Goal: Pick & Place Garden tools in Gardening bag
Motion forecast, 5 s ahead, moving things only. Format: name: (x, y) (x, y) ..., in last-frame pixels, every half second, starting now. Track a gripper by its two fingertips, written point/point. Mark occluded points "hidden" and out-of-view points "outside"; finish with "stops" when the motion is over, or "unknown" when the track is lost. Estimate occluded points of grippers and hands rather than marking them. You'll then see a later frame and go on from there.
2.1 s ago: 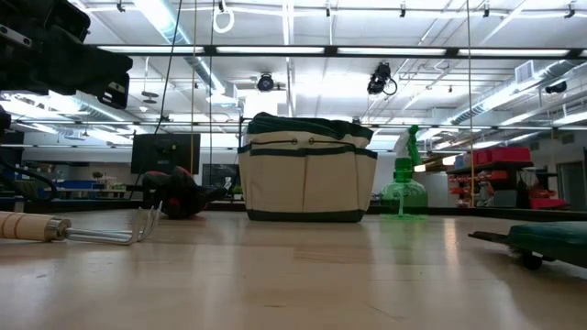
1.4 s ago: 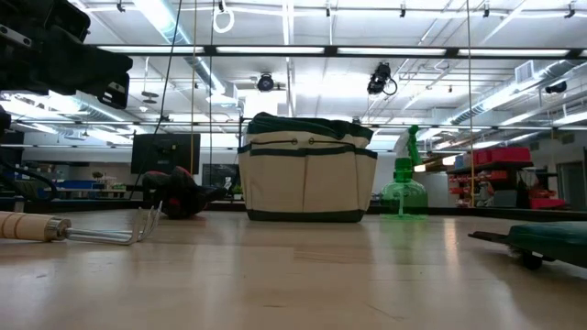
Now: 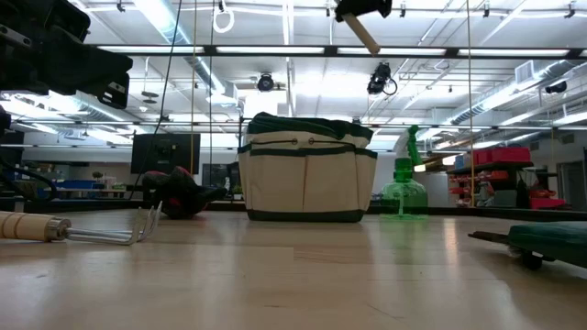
wooden-handled hand rake: (347, 18) (339, 39) (332, 59) (325, 79) (325, 79) (314, 94) (310, 107) (310, 111) hidden hidden hidden
robot's right gripper: (337, 16)/(338, 19) (338, 36)/(339, 38) (327, 58)/(328, 60) (315, 78)/(315, 80) (314, 77)/(314, 79) (304, 93)/(304, 94) (304, 112)/(304, 113) (305, 114)/(305, 115) (306, 114)/(306, 116) (307, 114)/(306, 116) (312, 115)/(311, 118)

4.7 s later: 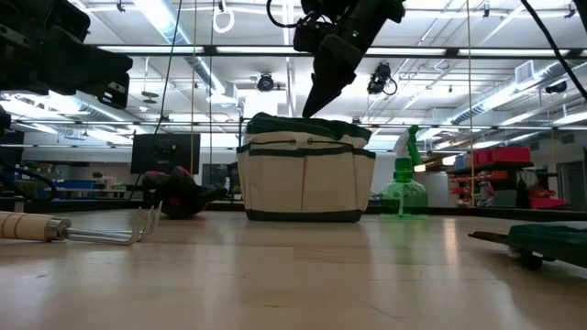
robot's right gripper: (307, 113)/(306, 116) (318, 99)/(316, 103) (336, 66)/(333, 70) (359, 71)/(355, 77) (373, 62)/(363, 68) (427, 75)/(401, 79) (488, 102)/(445, 99) (482, 97)/(437, 92) (477, 96)/(425, 85) (512, 82)/(455, 63) (528, 67)/(464, 48)

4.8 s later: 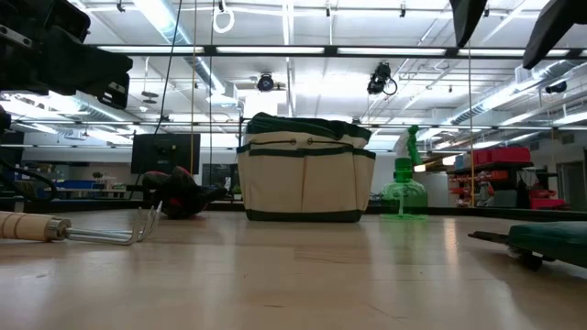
green pruning shears: (548, 244) (548, 244) (548, 244) (548, 244) (548, 244) (548, 244) (548, 244) (548, 244) (547, 244) (546, 245) (543, 215)
robot's right gripper: (533, 67)/(470, 47) (510, 32)/(437, 20) outside/(507, 8) outside outside/(582, 158) outside/(540, 214) outside/(582, 224) outside/(561, 250) outside outside outside

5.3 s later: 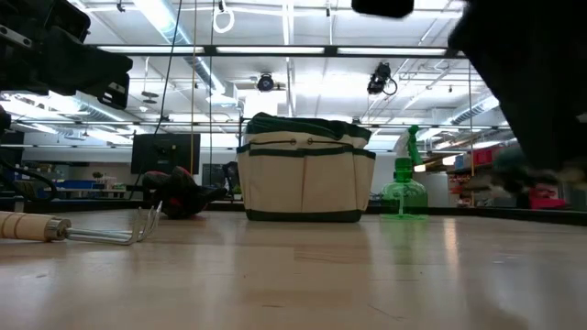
green pruning shears: (539, 171) (524, 131) (495, 81) (414, 18) (377, 6) (346, 3) (351, 1) hidden hidden hidden (388, 1)
robot's right gripper: outside/(568, 167) (554, 142)/(527, 137) (482, 46)/(459, 44) outside outside outside outside outside outside outside outside

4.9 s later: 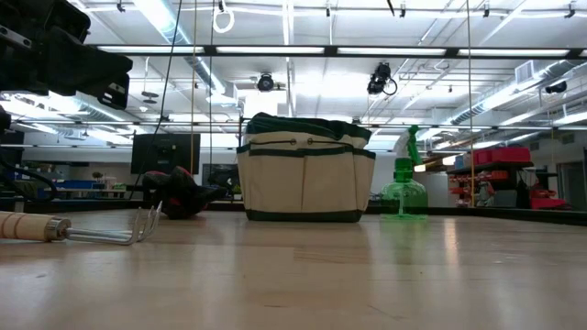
green pruning shears: (388, 1) (387, 1) (386, 1) hidden (332, 1) (329, 11) (326, 47) (318, 58) (310, 69) (303, 80) (297, 103)
robot's right gripper: outside outside outside outside outside (322, 6)/(322, 9) (317, 44)/(318, 46) (309, 73)/(310, 75) (293, 77)/(294, 80) (293, 77)/(294, 80) (287, 107)/(288, 109)

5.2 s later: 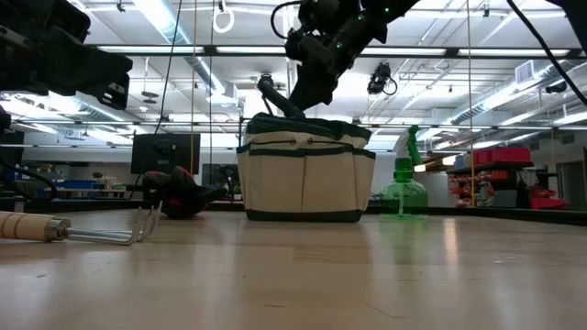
robot's right gripper: (286, 111)/(287, 113) (287, 118)/(288, 119) (288, 118)/(289, 120) (288, 118)/(289, 120) (287, 116)/(289, 120) (287, 116)/(290, 121) (287, 116)/(290, 121) (288, 96)/(289, 100) (290, 74)/(291, 75) (290, 59)/(290, 59) (293, 56)/(293, 57)

